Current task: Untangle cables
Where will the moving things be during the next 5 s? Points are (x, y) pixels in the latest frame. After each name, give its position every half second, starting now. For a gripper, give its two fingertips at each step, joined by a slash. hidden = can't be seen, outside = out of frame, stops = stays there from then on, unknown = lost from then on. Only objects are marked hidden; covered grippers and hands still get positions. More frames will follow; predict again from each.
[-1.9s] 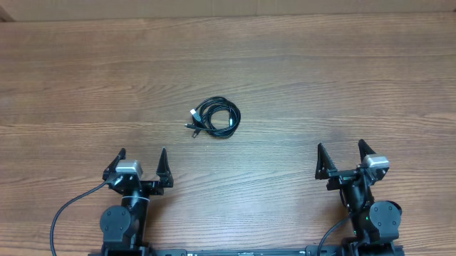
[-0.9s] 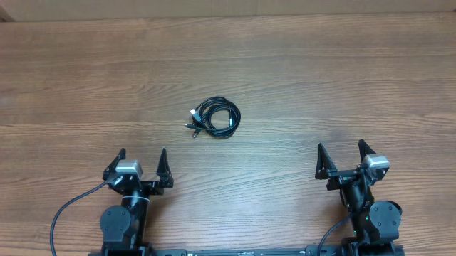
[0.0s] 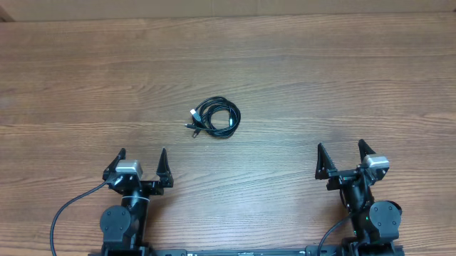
black cable with silver plug: (217, 117) (217, 117) (217, 117) (217, 117) (217, 117) (217, 117) (217, 117) (217, 117) (215, 129) (243, 104) (237, 108)
black USB cable: (216, 118) (216, 118) (216, 118) (216, 118) (216, 118) (216, 118) (216, 118) (216, 118) (214, 131) (243, 108) (236, 114)
robot's left gripper: (125, 150)/(163, 150) (125, 151)/(163, 150) (124, 158)/(162, 157) (122, 156)/(161, 152) (127, 151)/(166, 146) (143, 110)/(178, 107) (194, 96)/(225, 106) (220, 122)/(238, 133) (227, 133)/(227, 133) (250, 79)/(250, 79) (250, 60)/(250, 60)
robot's right gripper: (322, 145)/(358, 141) (322, 145)/(358, 141) (322, 148)/(356, 147) (324, 140)/(360, 141) (317, 133)/(354, 137) (304, 121)/(338, 122) (305, 120)/(339, 120) (305, 123)/(340, 124) (305, 123)/(340, 124) (301, 118)/(334, 117) (285, 108)/(312, 108)

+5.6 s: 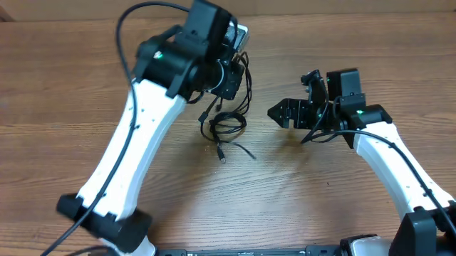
black cable with silver plug: (229, 114) (220, 112) (211, 111) (202, 110) (202, 110) (202, 110) (202, 110) (202, 110) (204, 107) (213, 105) (228, 109)
black USB cable: (228, 121) (219, 117) (209, 114) (200, 110) (200, 110) (200, 110) (200, 110) (200, 110) (202, 109) (211, 107) (228, 109)
robot's left gripper: (230, 80)/(230, 80) (225, 46)/(225, 46) (172, 58)/(200, 57) (189, 90)/(215, 94) (197, 84)/(218, 93) (191, 81)/(209, 95) (194, 82)/(210, 97) (195, 85)/(211, 101) (200, 99)/(202, 100) (211, 89)/(211, 89) (232, 94)/(232, 94)
robot's right gripper: (271, 114)/(294, 115) (276, 119)/(302, 120) (277, 121)/(303, 123) (277, 123)/(304, 125) (277, 123)/(304, 125) (277, 123)/(304, 125) (277, 123)/(304, 125) (277, 125)/(304, 127) (277, 125)/(305, 128) (274, 124)/(302, 126) (254, 120)/(269, 117)

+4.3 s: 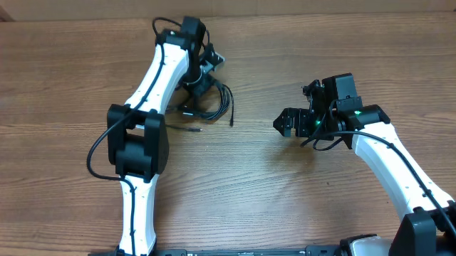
black cable with silver plug: (207, 104) (222, 107) (233, 111) (232, 113) (234, 114) (251, 120) (261, 129) (259, 137) (258, 142) stops
black USB cable: (204, 106) (221, 108) (235, 111) (234, 113) (235, 114) (253, 122) (261, 133) (257, 143) (255, 149) stops
robot's left gripper: (201, 91)/(201, 91) (225, 94)/(225, 94) (235, 93)/(235, 93) (235, 97)/(235, 97) (236, 97)/(236, 97) (227, 105)/(228, 105) (198, 96)/(198, 96) (217, 97)/(222, 97) (238, 106)/(250, 110) (254, 126)/(266, 136) (257, 128)/(268, 141)
robot's right gripper: (276, 125)/(305, 127) (260, 116)/(281, 114) (251, 121)/(261, 120) (255, 111)/(265, 113) (258, 113)/(263, 115) (281, 117)/(281, 117) (285, 107)/(285, 107) (276, 126)/(294, 125) (301, 119)/(325, 123) (315, 113)/(339, 121) (314, 116)/(338, 124)

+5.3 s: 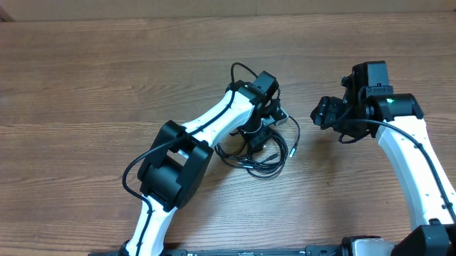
black cable with silver plug: (258, 144) (258, 138) (259, 109) (261, 108) (263, 107) (264, 105) (269, 105) (273, 101) (282, 99) (287, 114) (287, 121)
black USB cable: (255, 150) (254, 144) (256, 114) (259, 114) (262, 113) (264, 112) (269, 112) (271, 112) (280, 109) (285, 122) (285, 128)
robot's left gripper: (254, 136)/(261, 145) (257, 124)/(257, 124) (260, 94)/(260, 95) (263, 89)/(263, 89) (267, 83)/(267, 83) (269, 82)/(269, 82) (276, 77)/(276, 77) (250, 85)/(258, 89) (247, 87)/(255, 90) (254, 90)/(261, 93) (238, 89)/(247, 93)
robot's right gripper: (314, 116)/(338, 124) (307, 117)/(334, 125) (290, 107)/(314, 109) (284, 100)/(300, 99) (285, 86)/(299, 83) (288, 80)/(296, 79) (285, 71)/(287, 71) (297, 79)/(297, 79) (293, 76)/(294, 76) (294, 92)/(294, 92) (288, 98)/(288, 98)

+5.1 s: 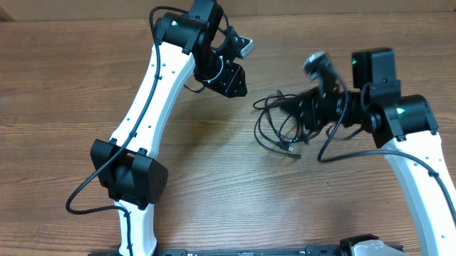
black cable with silver plug: (286, 122) (284, 130) (284, 133) (284, 133) (283, 130) (279, 123) (262, 110) (260, 118) (265, 117) (260, 110) (255, 102)
black USB cable: (285, 129) (277, 143) (274, 149) (274, 149) (274, 147) (273, 143) (272, 132) (273, 137) (274, 139) (273, 137) (271, 135)
robot's left gripper: (235, 89)/(244, 92) (221, 82)/(231, 84) (218, 86)/(231, 89) (218, 86)/(229, 89) (217, 87)/(229, 90) (217, 87)/(229, 90) (227, 80)/(244, 84) (229, 93)/(247, 97) (222, 103)/(240, 111) (209, 100)/(230, 109) (221, 105)/(221, 105)
robot's right gripper: (278, 113)/(282, 110) (291, 112)/(321, 100) (305, 114)/(321, 114) (307, 124)/(323, 125) (315, 136)/(315, 136) (281, 90)/(281, 90) (278, 70)/(278, 70) (277, 63)/(277, 63) (299, 72)/(306, 71) (320, 71)/(331, 69) (320, 71)/(332, 69)

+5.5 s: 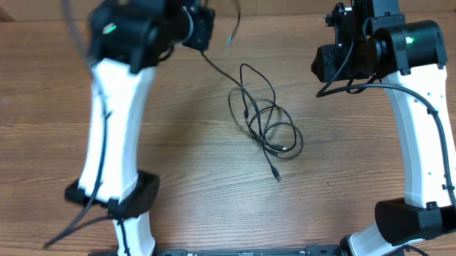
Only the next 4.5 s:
black cable with silver plug: (249, 94) (225, 89) (225, 89) (225, 85) (211, 81) (207, 77) (206, 73) stops
black USB cable: (269, 134) (228, 125) (227, 125) (228, 124) (231, 122) (229, 120) (226, 118) stops
robot's left gripper: (203, 17)/(203, 17) outside outside outside outside outside outside stops
robot's right gripper: (313, 69)/(328, 67) (277, 82)/(294, 80) (226, 105)/(239, 96) (240, 99)/(242, 99) (294, 96)/(300, 96) (287, 93)/(301, 95) (238, 87)/(263, 98) (237, 86)/(255, 114) (255, 93)/(275, 117) (247, 81)/(257, 108)

